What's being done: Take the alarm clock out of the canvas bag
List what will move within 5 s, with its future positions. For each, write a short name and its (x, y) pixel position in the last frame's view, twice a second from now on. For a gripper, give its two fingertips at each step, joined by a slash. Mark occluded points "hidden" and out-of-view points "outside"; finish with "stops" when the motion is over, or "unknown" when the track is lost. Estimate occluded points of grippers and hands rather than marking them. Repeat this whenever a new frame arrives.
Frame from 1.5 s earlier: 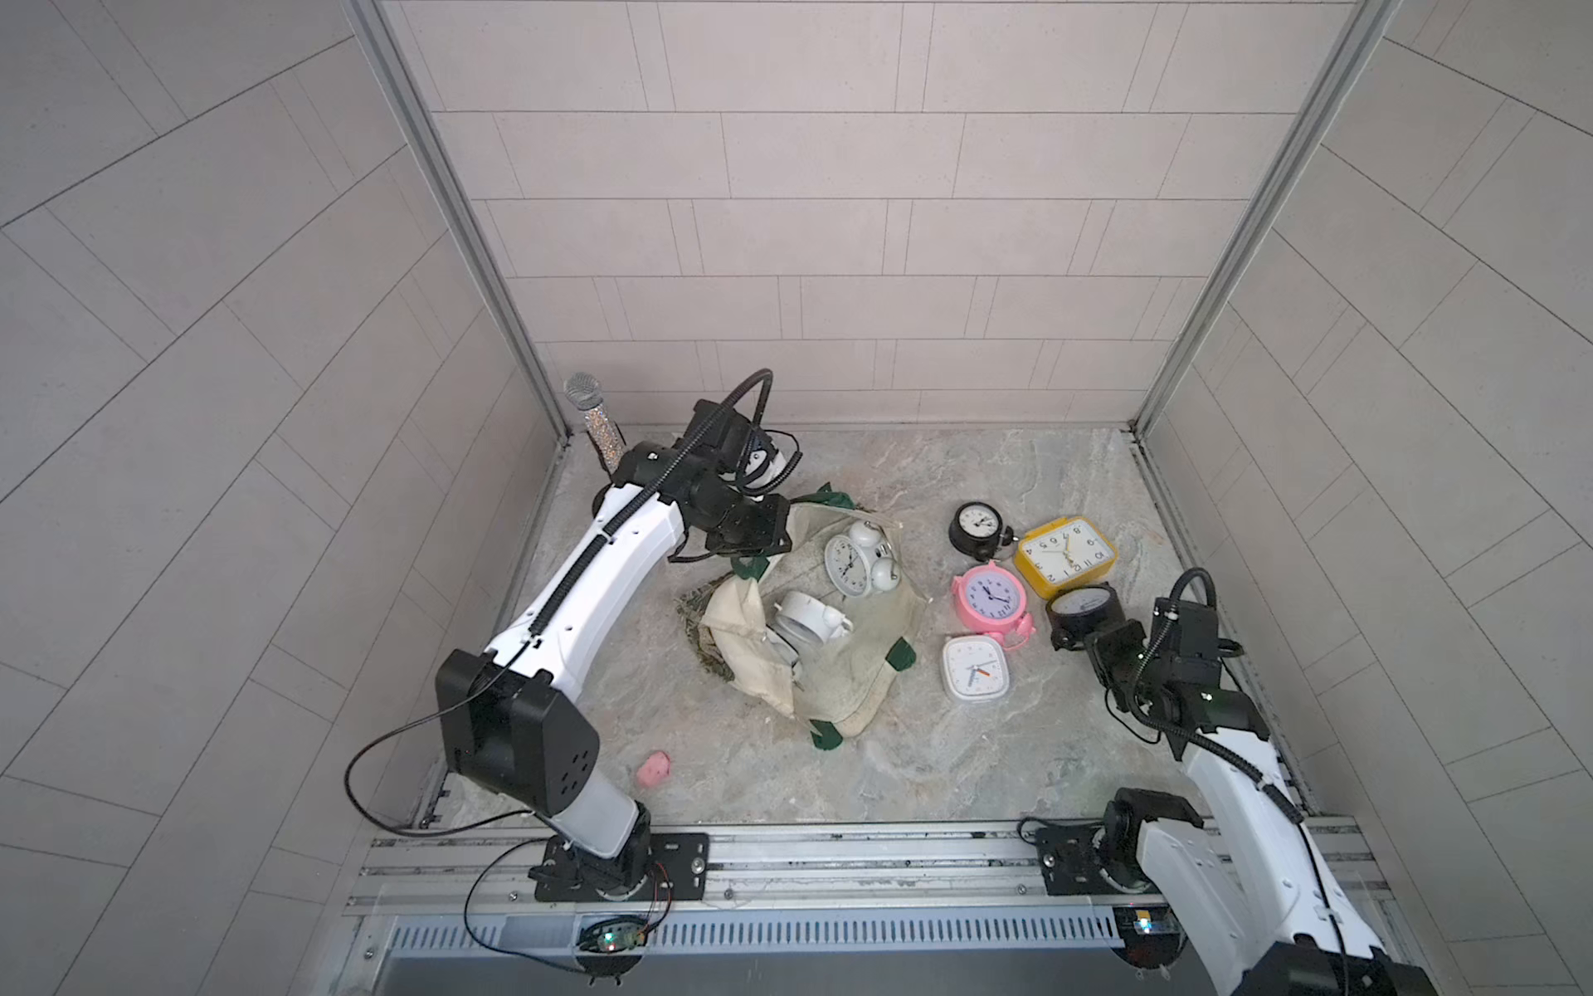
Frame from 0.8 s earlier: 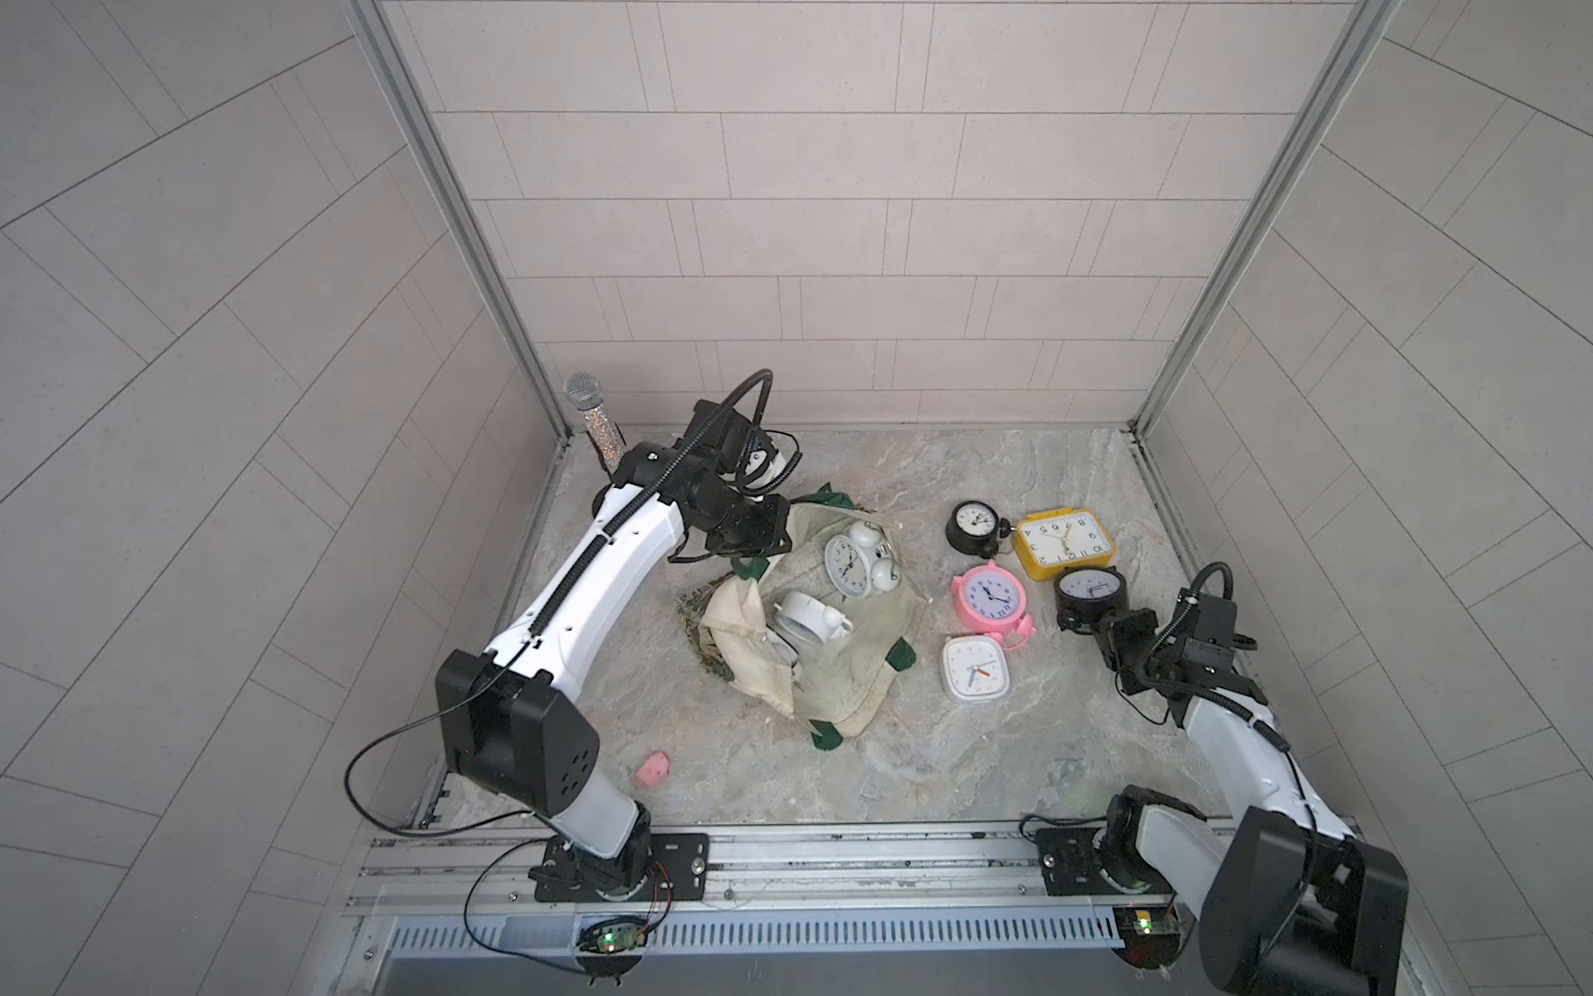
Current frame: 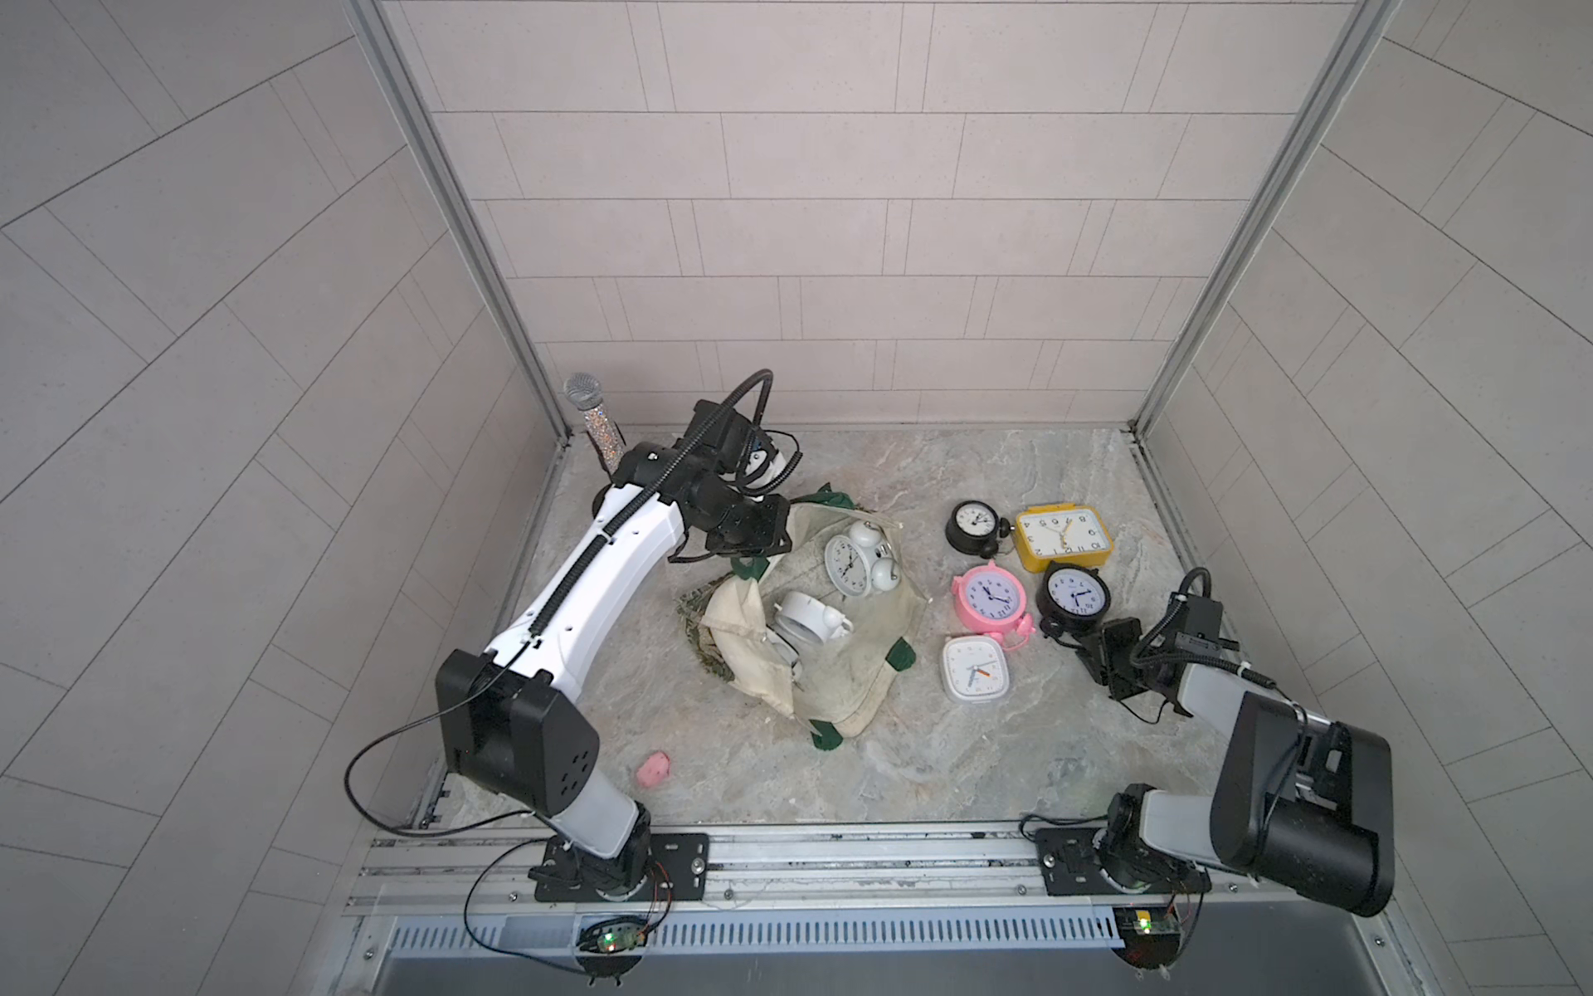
right gripper: (1073, 645)/(1095, 625) (1084, 622)/(1095, 599) (1095, 600)/(1095, 573) (960, 611)/(971, 584) (845, 651)/(868, 620) (835, 665)/(854, 641) (835, 652)/(850, 631) (834, 642)/(849, 622) (831, 644)/(846, 624) (830, 647)/(841, 632) (834, 647)/(842, 637)

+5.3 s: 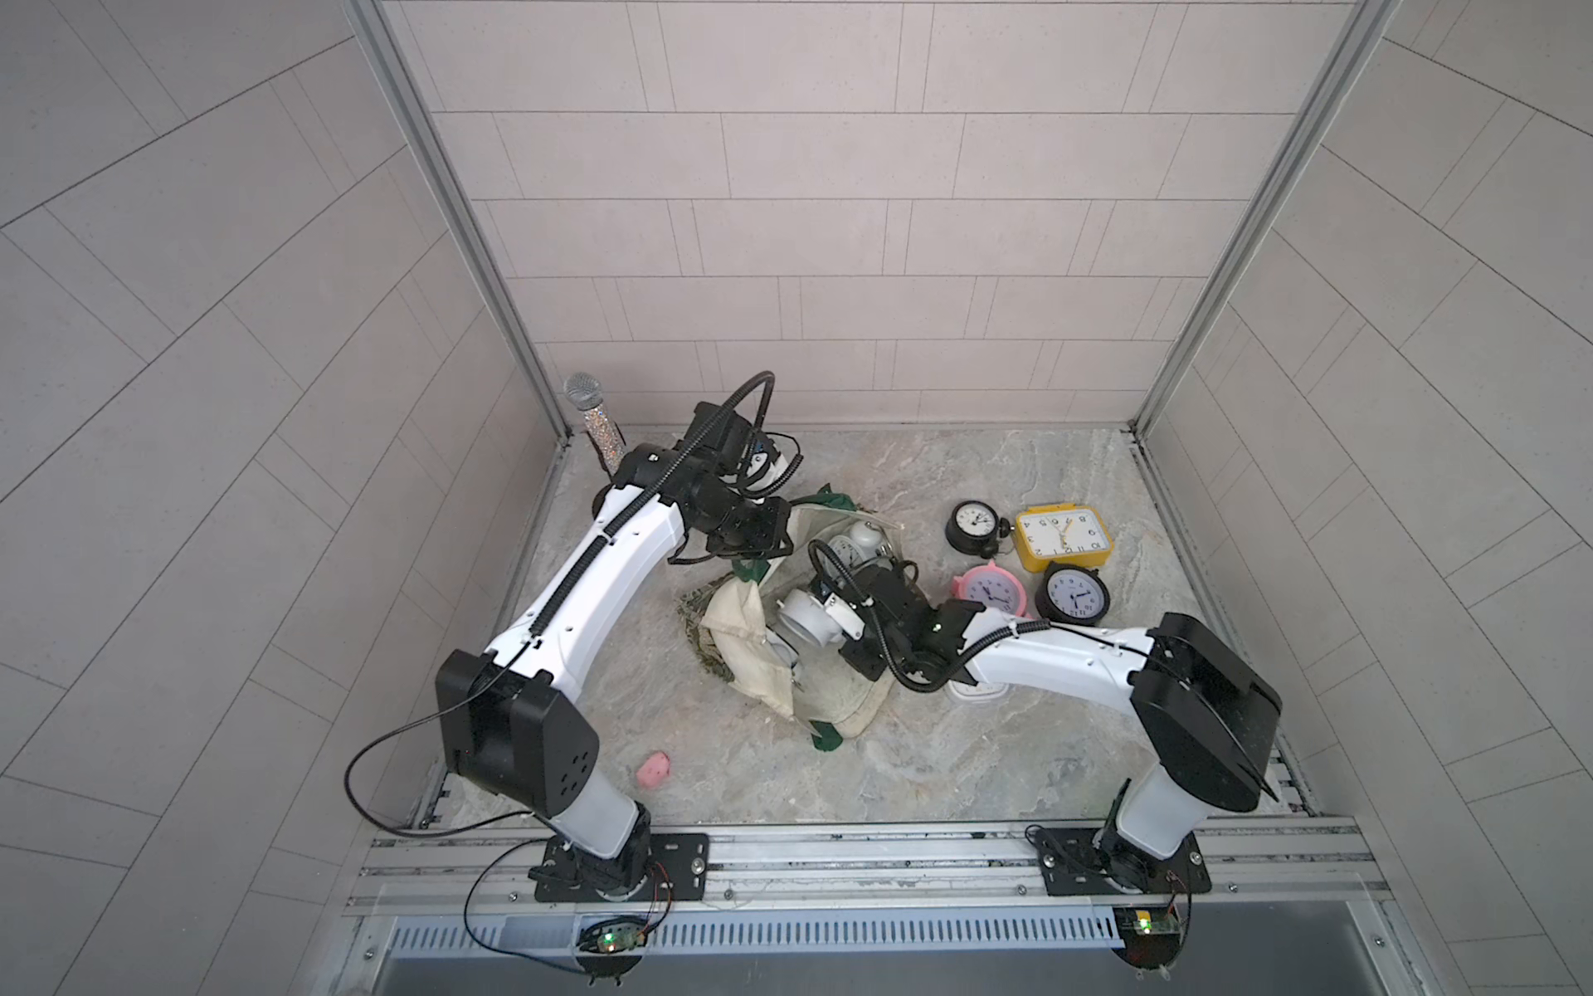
small white twin-bell alarm clock: (814, 620) (821, 615) (875, 583) (928, 551) (984, 531) (1049, 562) (1060, 610) (1060, 642) (1060, 658) (1060, 652) (1060, 645)
right gripper: (839, 647)/(846, 637) (849, 640)/(856, 630) (899, 614)/(907, 605) (950, 588)/(958, 580) (1000, 576)/(1007, 568) (1044, 615)/(1051, 608) (1050, 650)/(1058, 643) (1048, 675)/(1058, 669) (1048, 688)/(1058, 683) (1046, 683)/(1056, 677) (1045, 677)/(1055, 670)

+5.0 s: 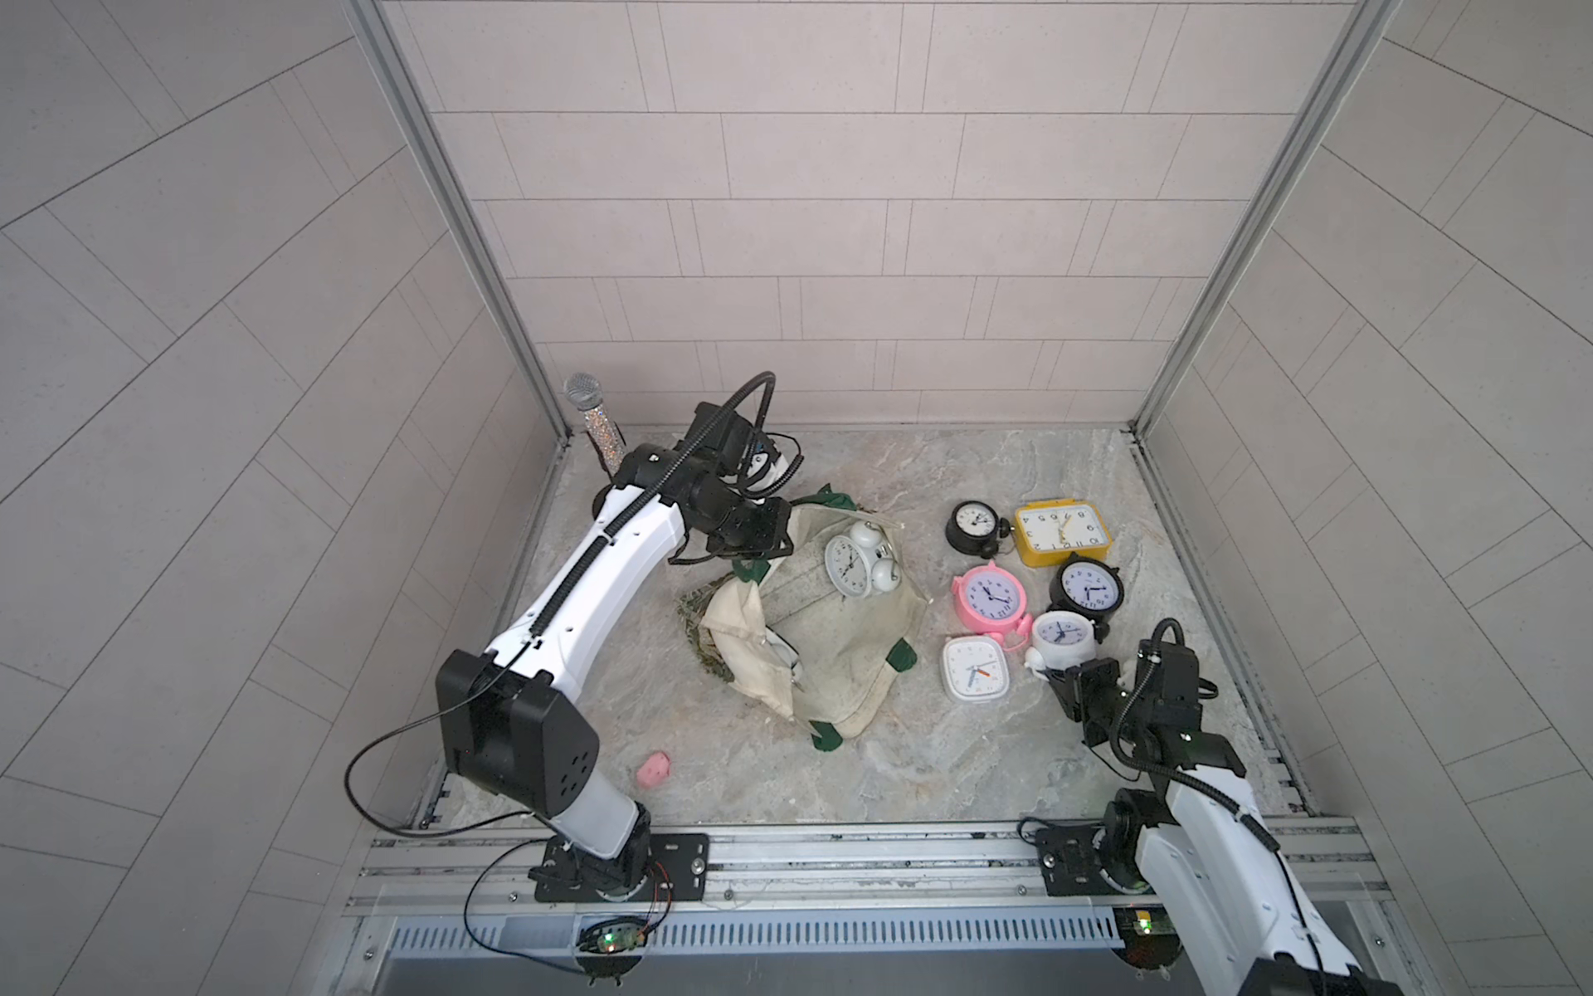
right gripper: (1045, 677)/(1055, 670) (1060, 664)/(1064, 642) (1075, 650)/(1072, 615) (1063, 618)/(1059, 579) (959, 574)/(978, 553) (870, 634)/(892, 612) (808, 682)/(829, 659) (795, 698)/(810, 676) (794, 691)/(807, 675) (799, 684)/(808, 674) (810, 682)/(819, 672)

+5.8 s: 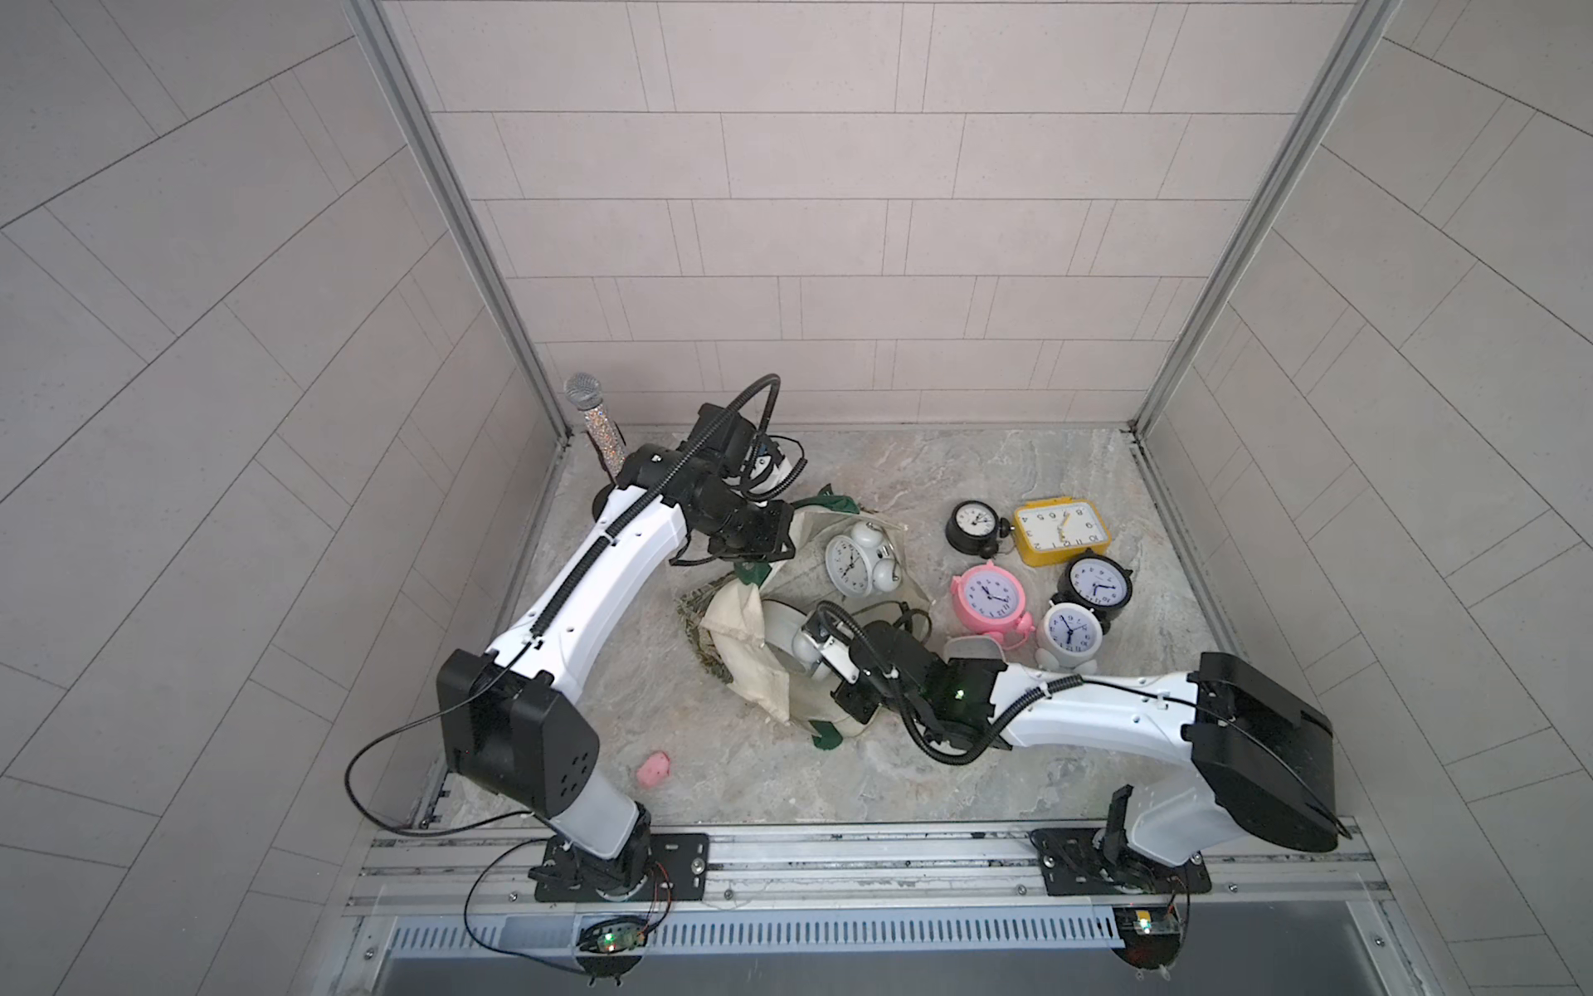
white square alarm clock: (976, 667) hidden hidden (976, 667) (976, 667) (976, 667) (976, 667) (979, 666) (993, 658) (1012, 653) (1024, 649)
large white twin-bell alarm clock: (792, 640) (805, 628) (829, 620) (880, 612) (929, 648) (974, 699) (951, 734) (936, 735) (946, 712) (958, 692) (963, 683)
right gripper: (829, 680)/(836, 670) (848, 666)/(856, 656) (874, 650)/(880, 640) (929, 641)/(935, 631) (971, 675)/(978, 666) (1006, 723)/(1011, 715) (984, 750)/(989, 743) (970, 752)/(975, 744) (979, 738)/(984, 730) (989, 725)/(996, 717) (1002, 721)/(1002, 703)

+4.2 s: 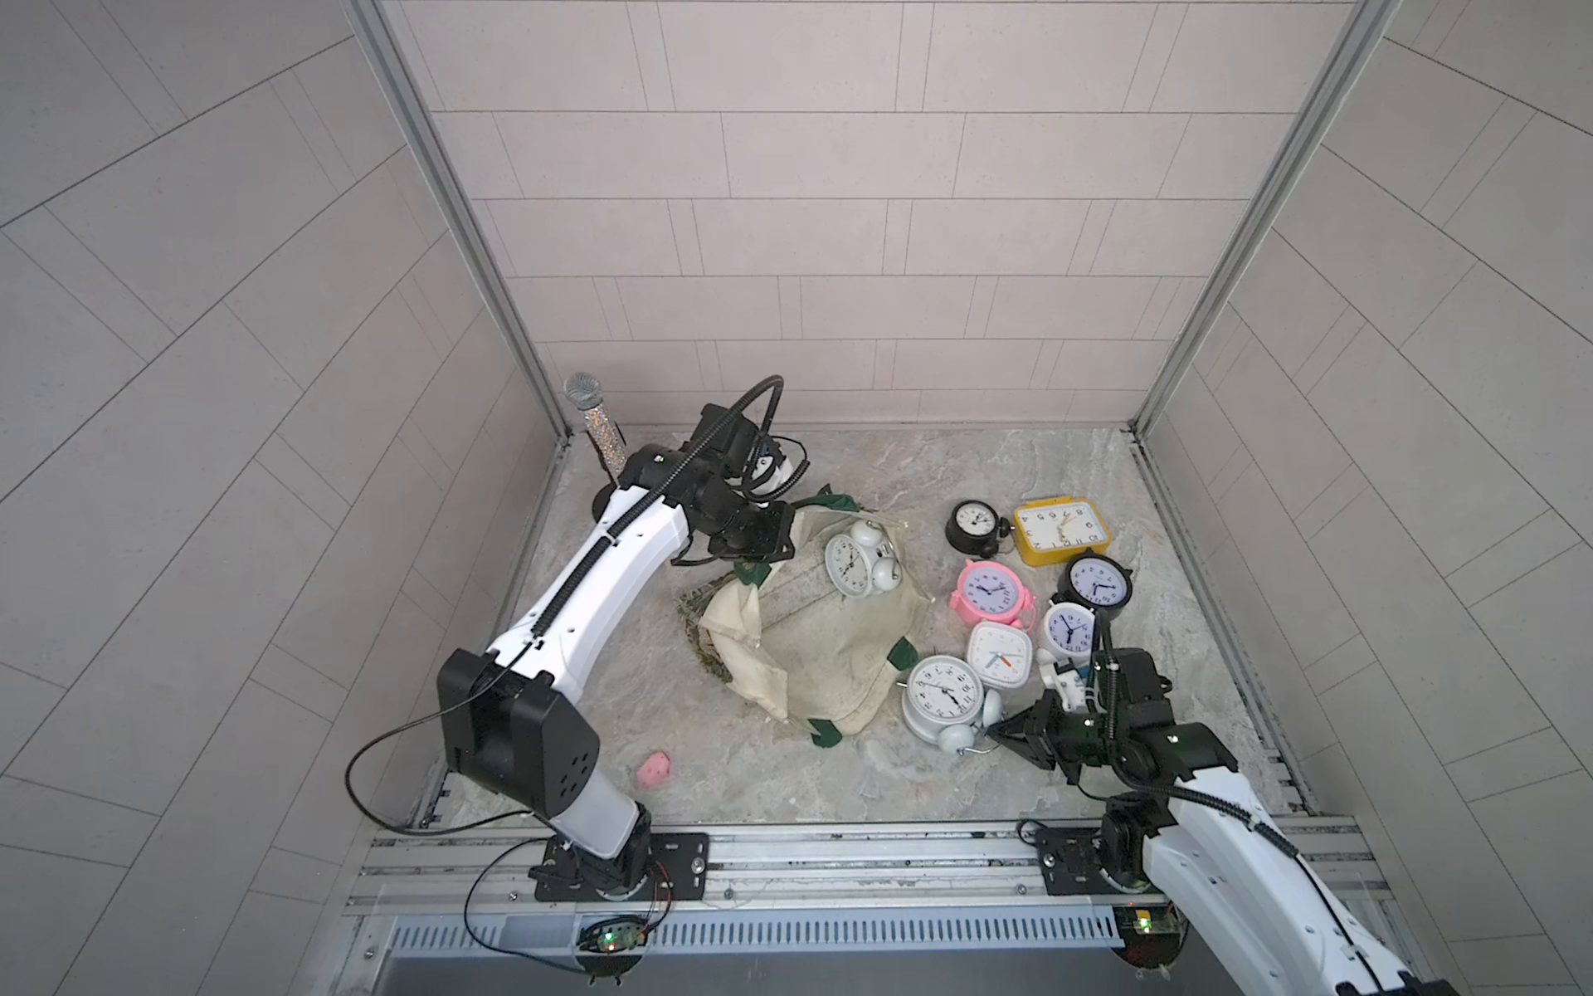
large white twin-bell alarm clock: (859, 560) (859, 560) (859, 560) (859, 560) (859, 560) (859, 560) (859, 560) (859, 560) (844, 553) (836, 551) (824, 555)
right gripper: (983, 732)/(988, 725) (993, 720)/(1001, 712) (1008, 722)/(1003, 697) (1014, 643)/(1011, 625) (906, 620)/(921, 603) (838, 622)/(858, 600) (839, 609)/(856, 586) (849, 588)/(866, 565) (846, 575)/(864, 555) (831, 568)/(852, 548) (817, 574)/(840, 554)

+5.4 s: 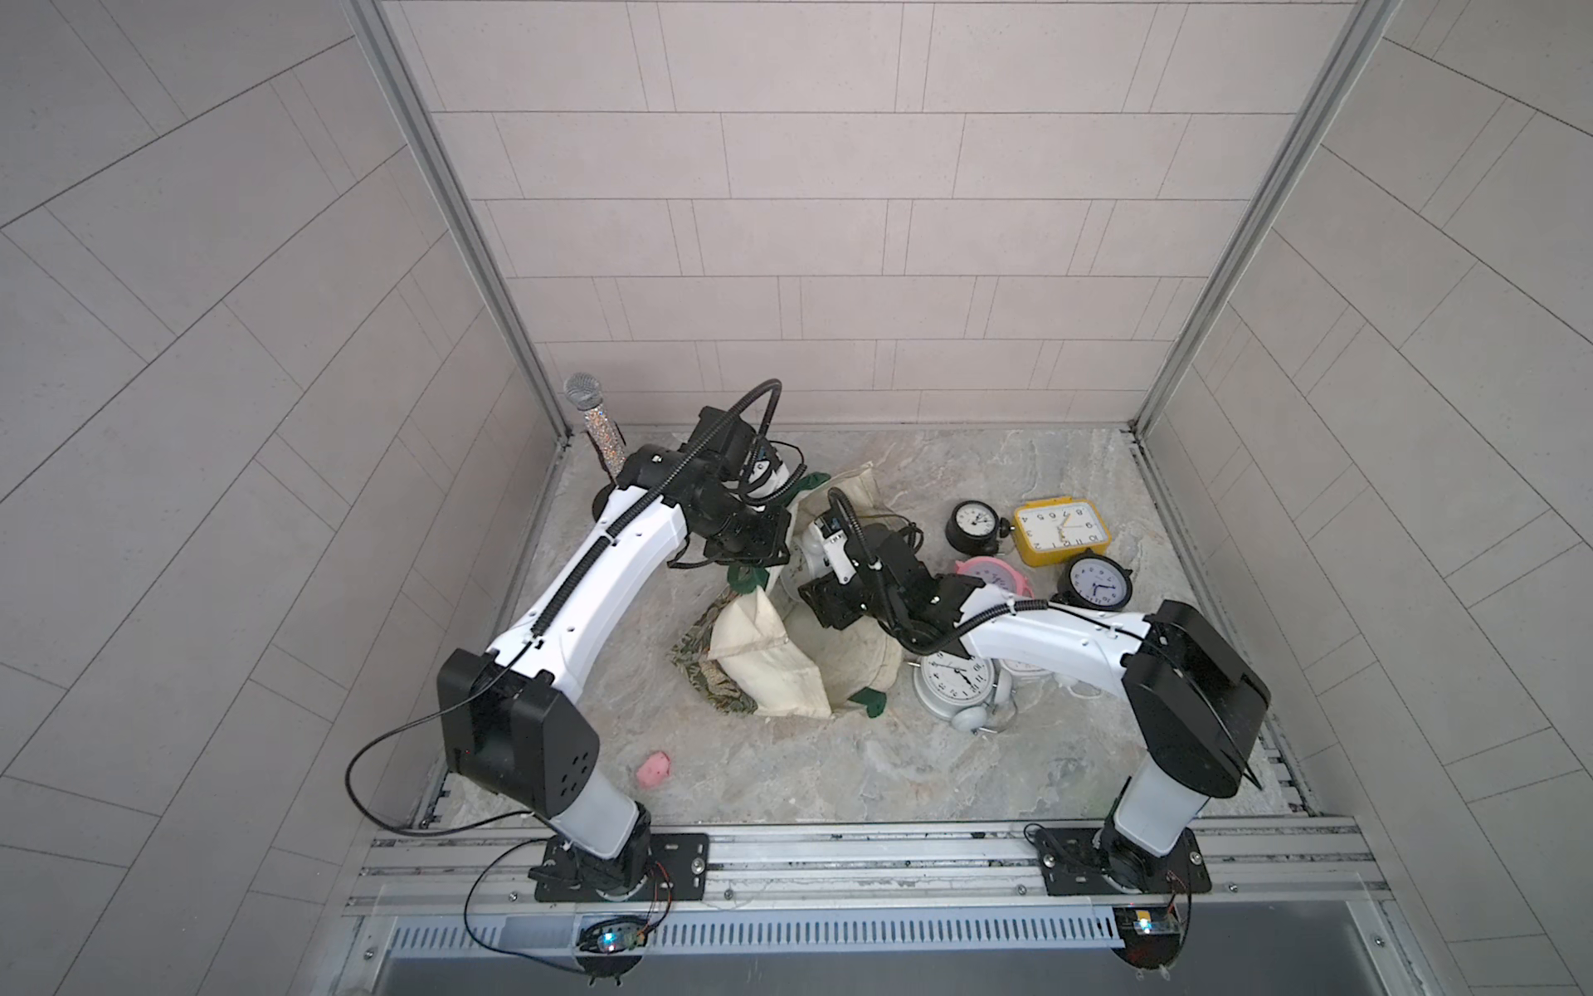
cream canvas bag: (804, 605) (804, 605) (804, 605) (804, 605) (805, 605) (817, 600) (834, 591) (851, 583) (841, 508) (797, 488) (838, 472)
large white twin-bell alarm clock: (824, 553) (820, 557) (816, 558) (816, 560) (824, 562) (850, 559) (884, 554) (919, 548) (945, 554) stops
left gripper: (749, 570)/(759, 568) (749, 570)/(759, 568) (749, 570)/(759, 568) (749, 570)/(759, 568) (749, 570)/(759, 568) (758, 563)/(768, 560) (774, 552)/(784, 548) (789, 540)/(799, 535) (791, 464)/(801, 454) (764, 444)/(774, 434) (793, 433)/(805, 421)
right gripper: (799, 590)/(824, 570) (821, 570)/(844, 553) (827, 556)/(846, 541) (836, 557)/(844, 544) (843, 559)/(848, 547) (870, 556)/(875, 544) (909, 550)/(916, 539) (948, 543)/(956, 533) (981, 553)/(989, 545) stops

